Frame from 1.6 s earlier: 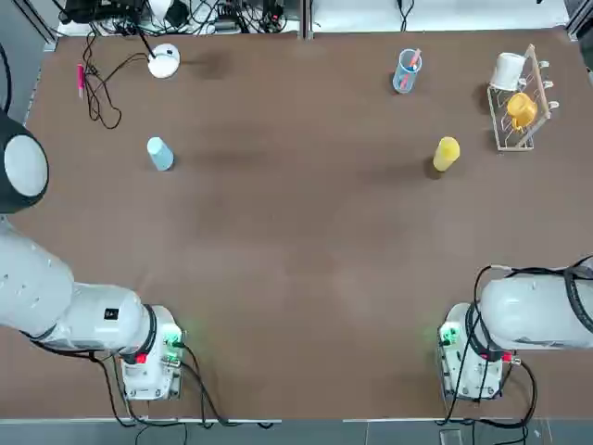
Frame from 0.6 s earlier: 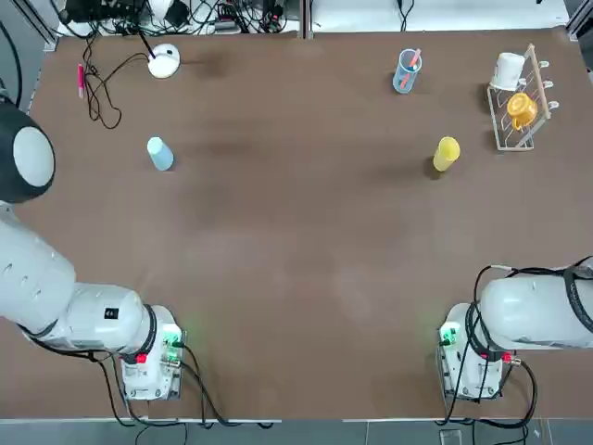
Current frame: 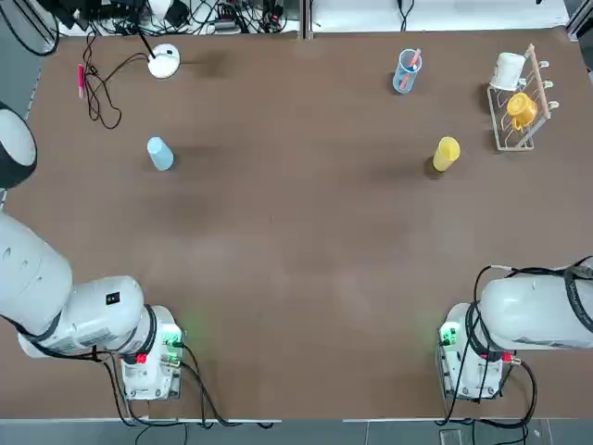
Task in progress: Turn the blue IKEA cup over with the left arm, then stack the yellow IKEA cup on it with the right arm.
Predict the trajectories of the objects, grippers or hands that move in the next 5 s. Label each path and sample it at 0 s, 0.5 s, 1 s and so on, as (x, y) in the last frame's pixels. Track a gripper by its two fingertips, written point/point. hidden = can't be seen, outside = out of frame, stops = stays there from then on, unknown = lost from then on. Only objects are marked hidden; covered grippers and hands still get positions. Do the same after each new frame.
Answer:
left gripper: (82, 13)/(70, 27) (93, 42)/(82, 59) (105, 71)/(95, 91) (118, 96)/(108, 119) (131, 121)/(122, 146) (140, 132)/(133, 158) (146, 134)/(140, 161) (155, 134)/(149, 162) (164, 135)/(158, 162) (169, 135)/(164, 161) (173, 136)/(168, 159)

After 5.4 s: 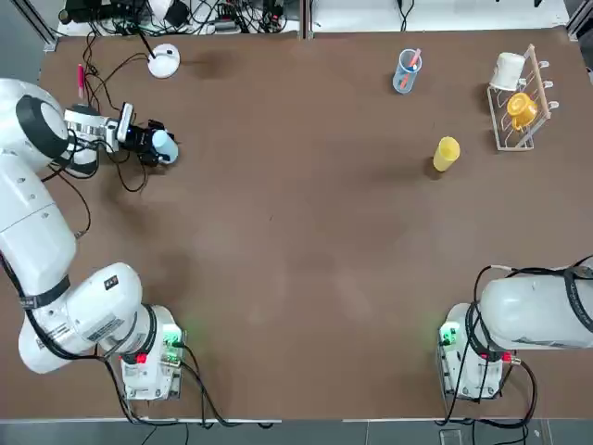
light blue plastic cup: (165, 146) (164, 139) (169, 110) (190, 88) (217, 79) (233, 72) (259, 82) hidden (286, 127) hidden (281, 149)
left gripper: (174, 137)/(170, 159) (173, 131)/(169, 151) (178, 101)/(173, 123) (197, 81)/(194, 104) (222, 75)/(219, 95) (237, 70)/(232, 89) (268, 76)/(254, 93) (289, 102)/(274, 117) (293, 120)/(280, 135) (294, 133)/(279, 149) (293, 142)/(276, 159)
right gripper: (498, 1)/(536, 7) (498, 1)/(536, 7) (498, 1)/(536, 7) (497, 2)/(536, 8) (496, 3)/(535, 9) (496, 4)/(535, 9) (496, 4)/(535, 9) (496, 4)/(535, 9) (496, 5)/(534, 11) (493, 12)/(531, 17) (490, 22)/(526, 28)

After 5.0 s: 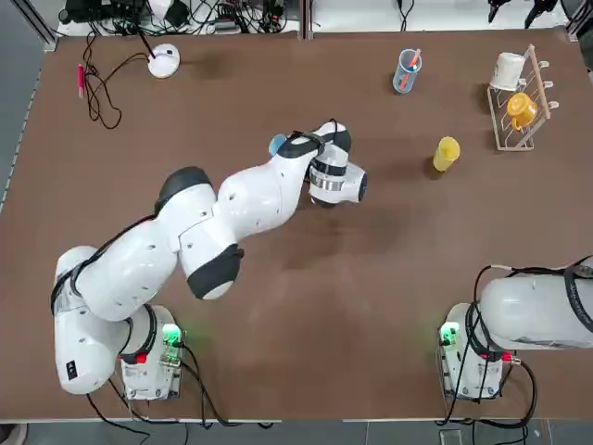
left gripper: (293, 142)/(276, 159) (296, 146)/(277, 164) (297, 148)/(278, 167) (299, 145)/(278, 165) (300, 141)/(279, 164) (304, 125)/(285, 151) (289, 74)/(276, 97) (247, 9)/(236, 31) outside outside outside
right gripper: (490, 22)/(526, 28) (486, 39)/(521, 44) (477, 57)/(511, 63) (468, 90)/(499, 95) (459, 123)/(487, 127) (453, 143)/(479, 146) (449, 153)/(472, 155) (446, 156)/(469, 160) (446, 156)/(467, 163) (447, 155)/(465, 163) (449, 152)/(462, 160)

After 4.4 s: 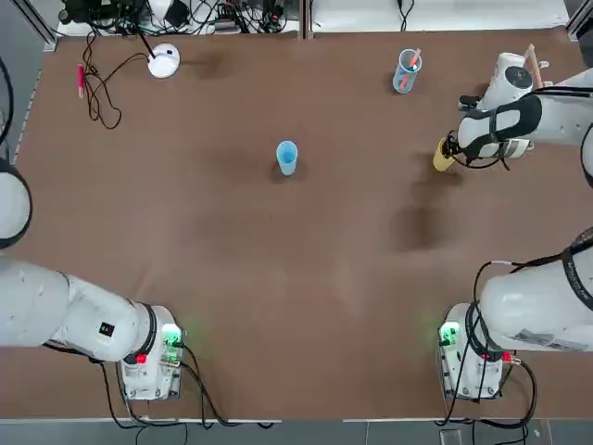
yellow plastic cup: (447, 154) (447, 153) (448, 152) (436, 140) (415, 121) (381, 107) (348, 106) (325, 115) (309, 127) (298, 137) (293, 140)
right gripper: (447, 156)/(465, 164) (449, 153)/(462, 161) (451, 150)/(460, 158) (439, 137)/(446, 146) (418, 119)/(424, 129) (385, 104)/(390, 116) (352, 102)/(357, 116) (328, 110)/(334, 125) (311, 121)/(318, 137) (301, 131)/(308, 146) (296, 134)/(303, 150)

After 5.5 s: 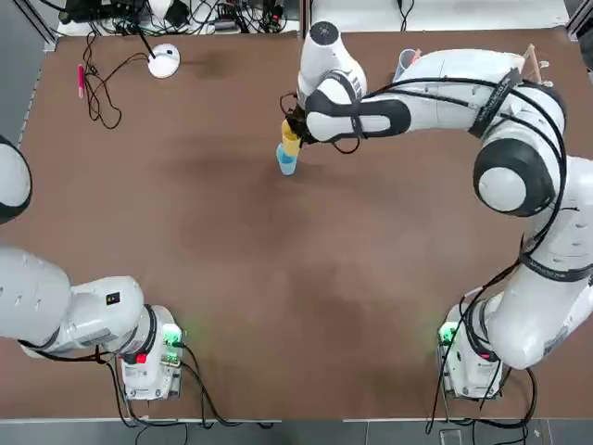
yellow plastic cup: (291, 137) (288, 140) (288, 140) (288, 140) (289, 140) (287, 152) stops
right gripper: (294, 131)/(301, 146) (291, 133)/(297, 148) (291, 133)/(298, 148) (291, 133)/(298, 148) (291, 133)/(298, 148) (290, 136)/(301, 150) (288, 134)/(308, 150) (302, 108)/(324, 126) (351, 76)/(377, 84) (398, 60)/(425, 62) (449, 44)/(479, 42)

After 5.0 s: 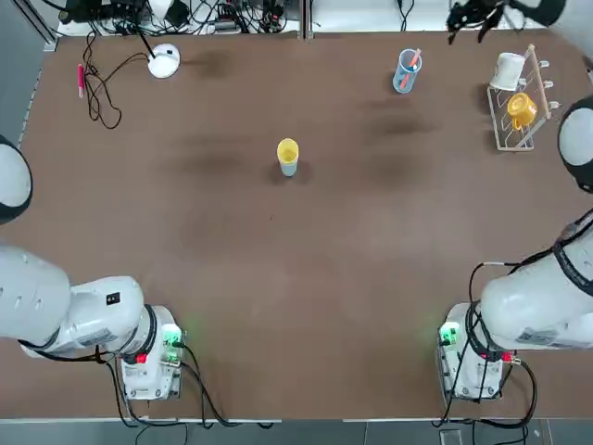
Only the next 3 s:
right gripper: (449, 44)/(479, 42) (490, 14)/(524, 14) outside outside (519, 0)/(556, 4) (516, 0)/(553, 6) (514, 0)/(551, 6)

